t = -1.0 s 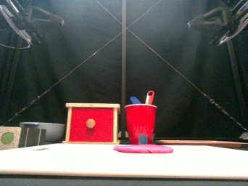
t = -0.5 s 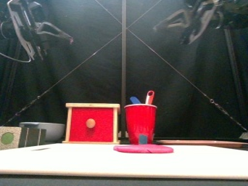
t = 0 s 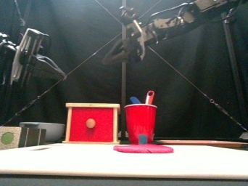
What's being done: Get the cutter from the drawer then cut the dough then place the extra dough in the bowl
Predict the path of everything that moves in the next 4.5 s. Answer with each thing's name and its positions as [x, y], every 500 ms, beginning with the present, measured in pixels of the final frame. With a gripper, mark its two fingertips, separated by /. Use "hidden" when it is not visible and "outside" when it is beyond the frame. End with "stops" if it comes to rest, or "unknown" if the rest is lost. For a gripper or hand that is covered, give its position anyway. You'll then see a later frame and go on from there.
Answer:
robot's left gripper: [61, 76]/[61, 75] [69, 88]/[69, 88] [79, 93]/[80, 93] [74, 110]/[88, 92] [77, 121]/[92, 105] [76, 126]/[91, 111] [79, 126]/[93, 112] [81, 125]/[93, 112] [81, 124]/[92, 113] [78, 123]/[90, 112]
robot's right gripper: [107, 60]/[107, 60] [94, 94]/[94, 94] [98, 103]/[98, 103] [97, 102]/[97, 102] [95, 101]/[96, 101] stops

